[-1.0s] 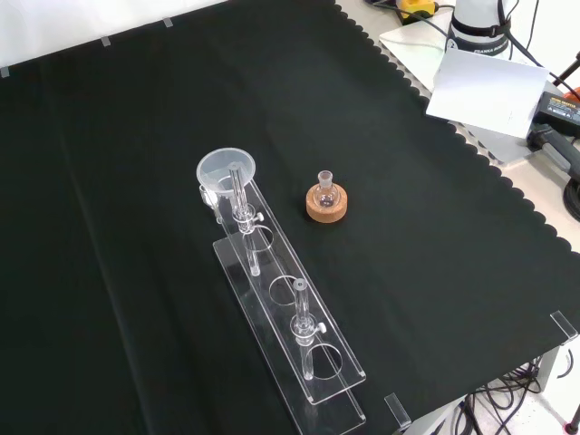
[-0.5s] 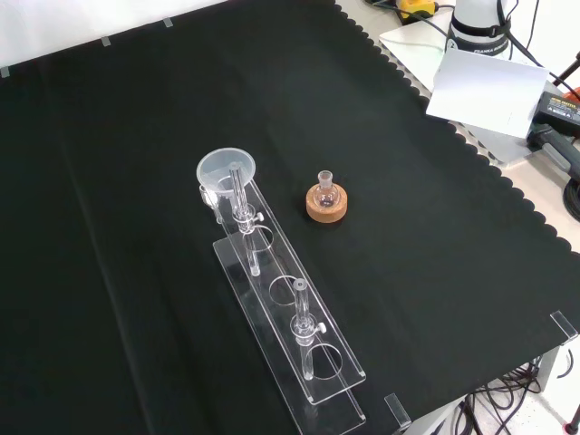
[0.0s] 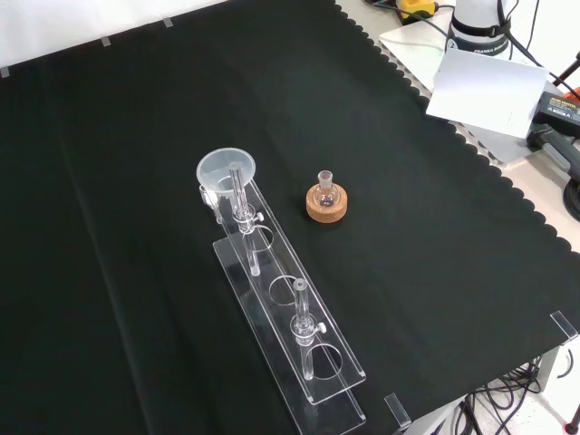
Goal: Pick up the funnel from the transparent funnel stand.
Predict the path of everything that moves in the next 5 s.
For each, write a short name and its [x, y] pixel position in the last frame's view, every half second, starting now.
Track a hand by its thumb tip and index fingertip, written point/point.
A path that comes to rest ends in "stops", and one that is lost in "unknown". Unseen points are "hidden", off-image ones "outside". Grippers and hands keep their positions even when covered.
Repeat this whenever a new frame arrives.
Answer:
white five-fingered robot hand: outside outside outside [258, 66]/[187, 58] [276, 87]/[193, 73] [287, 131]/[195, 128] [293, 160]/[200, 164] [286, 161]/[191, 166] [278, 165]/[184, 172] [274, 170]/[183, 180] [273, 175]/[186, 188]

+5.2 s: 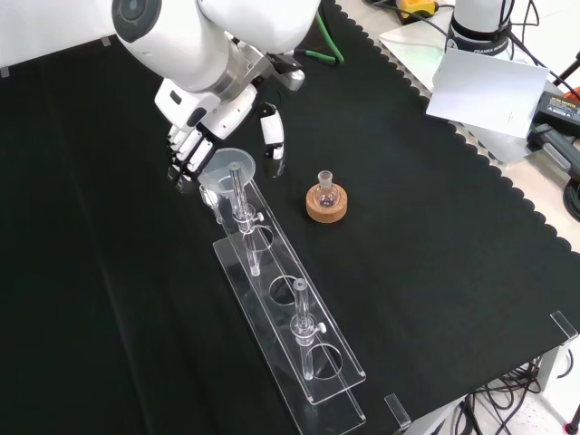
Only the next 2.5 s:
translucent plastic funnel: [227, 176] [227, 176] [227, 176] [228, 169] [231, 152] [234, 135]
white five-fingered robot hand: [273, 177]/[187, 191] [271, 176]/[185, 193] [272, 178]/[188, 195] [271, 173]/[191, 186] [272, 158]/[193, 163] [273, 142]/[195, 140]

